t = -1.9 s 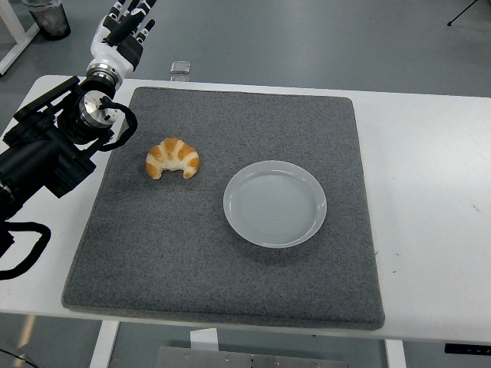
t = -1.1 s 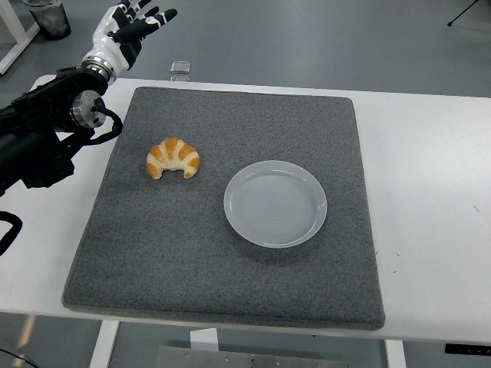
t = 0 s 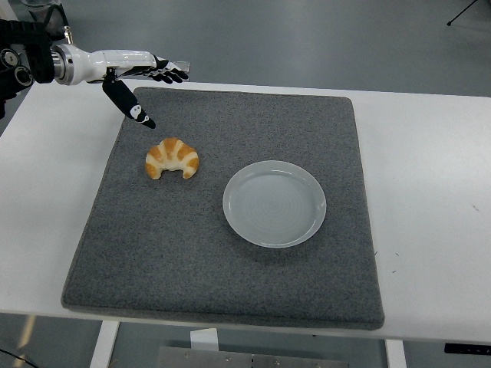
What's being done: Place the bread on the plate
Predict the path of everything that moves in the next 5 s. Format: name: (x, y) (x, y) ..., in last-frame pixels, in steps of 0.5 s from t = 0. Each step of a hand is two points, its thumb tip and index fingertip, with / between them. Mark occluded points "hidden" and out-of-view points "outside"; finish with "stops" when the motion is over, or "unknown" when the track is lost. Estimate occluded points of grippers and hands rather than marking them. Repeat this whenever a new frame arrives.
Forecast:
golden croissant: (173, 157) (173, 157) (173, 157) (173, 157) (173, 157) (173, 157) (174, 156) (173, 153) (174, 143) (177, 94) (175, 46)
black and white robot hand: (153, 127)/(186, 77) (143, 144)/(181, 96) (157, 158)/(191, 109) (157, 168)/(190, 121) (165, 174)/(195, 129) (173, 177)/(202, 132) (175, 174)/(201, 138) (176, 168)/(196, 144) (177, 156)/(196, 136) (182, 108)/(201, 86) (180, 63)/(203, 39)

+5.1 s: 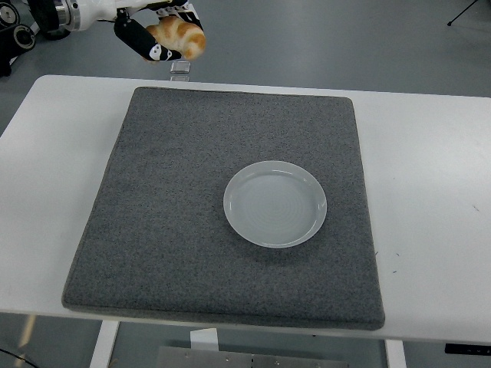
golden croissant: (174, 38) (231, 77) (251, 136) (262, 174) (271, 192) (275, 201) stops
black and white robot hand: (180, 56)/(203, 31) (233, 94)/(266, 72) (249, 150)/(282, 135) (260, 187)/(291, 176) (269, 205)/(299, 196) (273, 214)/(302, 204) (270, 213)/(299, 203) (267, 212)/(308, 194) (271, 207)/(325, 173) (311, 122)/(343, 53) (244, 21)/(231, 5)

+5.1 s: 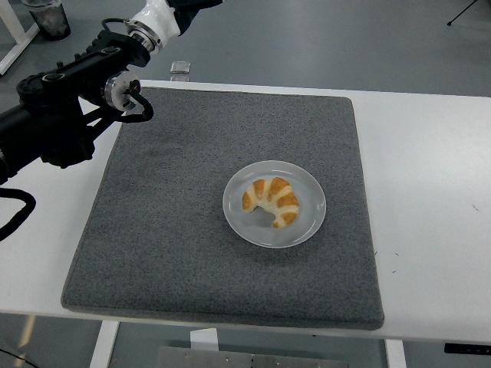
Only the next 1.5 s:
black and white robot hand: (223, 0)/(201, 0) (165, 2)/(138, 0) (140, 8)/(113, 2) (132, 17)/(108, 11)

